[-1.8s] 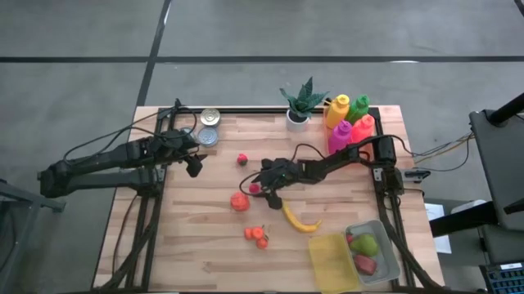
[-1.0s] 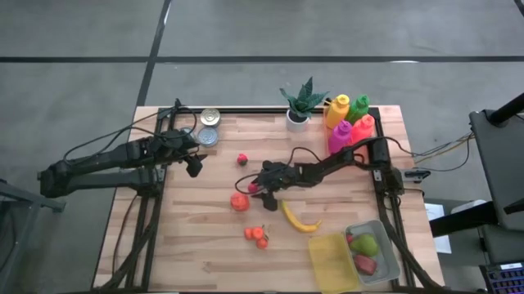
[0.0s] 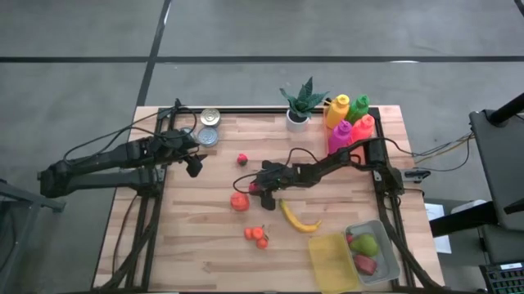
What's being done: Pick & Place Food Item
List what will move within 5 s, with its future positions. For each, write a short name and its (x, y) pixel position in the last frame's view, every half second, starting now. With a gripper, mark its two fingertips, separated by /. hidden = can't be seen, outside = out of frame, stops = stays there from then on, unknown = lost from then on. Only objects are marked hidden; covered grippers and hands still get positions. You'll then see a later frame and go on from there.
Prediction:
red strawberry: (255, 189) (255, 189) (271, 183) (287, 176) (300, 171) hidden hidden hidden hidden hidden hidden
robot's right gripper: (250, 193)/(250, 186) (250, 193)/(250, 186) (249, 191)/(249, 183) (265, 178)/(267, 169) (302, 181)/(305, 174) (339, 215)/(344, 210) (363, 227)/(372, 224) (366, 235)/(375, 233) (365, 234)/(374, 231) (363, 234)/(376, 230) (349, 226)/(358, 220)

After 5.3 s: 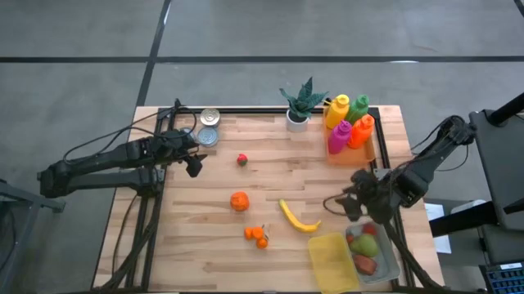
robot's right gripper: (336, 201)/(343, 192) (318, 170)/(324, 158) (282, 157)/(288, 145) (247, 151)/(253, 140) (234, 156)/(241, 146) (236, 157)/(243, 148) (236, 159)/(243, 149) (236, 159)/(243, 149) (235, 161)/(241, 151) (235, 162)/(243, 149) (235, 166)/(244, 154)

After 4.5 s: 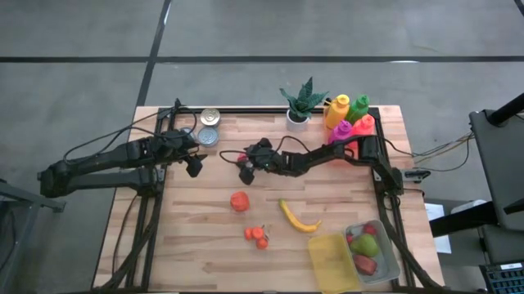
red strawberry: (242, 159) (242, 160) (242, 161) (242, 161) (242, 159) (246, 152) (265, 154) (304, 172) (345, 196) (369, 229) hidden
robot's right gripper: (235, 162)/(243, 149) (235, 166)/(244, 154) (235, 165)/(243, 154) (237, 163)/(242, 156) (237, 163)/(241, 157) (237, 157)/(241, 150) (260, 156)/(263, 148) (300, 177)/(301, 169) (344, 205)/(346, 197) (374, 228)/(378, 220) (389, 256)/(394, 248)

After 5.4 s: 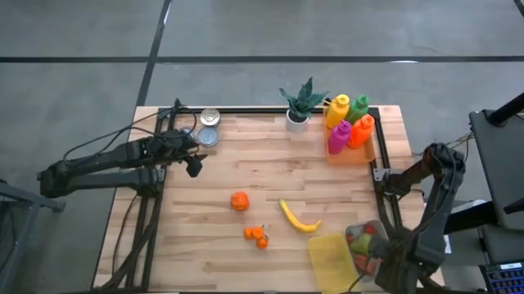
robot's right gripper: (388, 267)/(392, 257) (384, 267)/(387, 258) (382, 269)/(387, 257) (382, 271)/(388, 253) (375, 257)/(378, 239) (346, 229)/(350, 211) (312, 208)/(315, 190) (285, 200)/(285, 182) (277, 207)/(275, 189) (260, 221)/(256, 203) (254, 241)/(251, 223)

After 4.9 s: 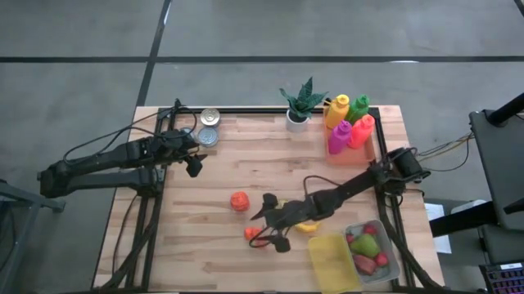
cluster of small oranges: (257, 236) (257, 236) (257, 236) (257, 236) (258, 236) (264, 230) (279, 219) (320, 223) (359, 234) (374, 236) (379, 241)
robot's right gripper: (255, 238)/(251, 220) (254, 243)/(251, 226) (256, 241)/(254, 224) (256, 241)/(254, 224) (256, 238)/(255, 228) (256, 237)/(255, 227) (277, 220)/(277, 209) (321, 216)/(323, 207) (361, 233)/(364, 224) (371, 241)/(376, 232) (379, 243)/(383, 233)

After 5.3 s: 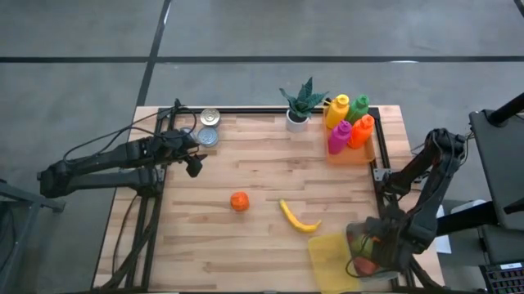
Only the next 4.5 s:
robot's right gripper: (377, 243)/(380, 233) (376, 248)/(380, 233) (375, 249)/(379, 232) (355, 222)/(360, 205) (327, 210)/(333, 195) (298, 219)/(306, 205) (288, 222)/(299, 209) (284, 223)/(296, 212) (285, 229)/(296, 218) (287, 227)/(297, 217)

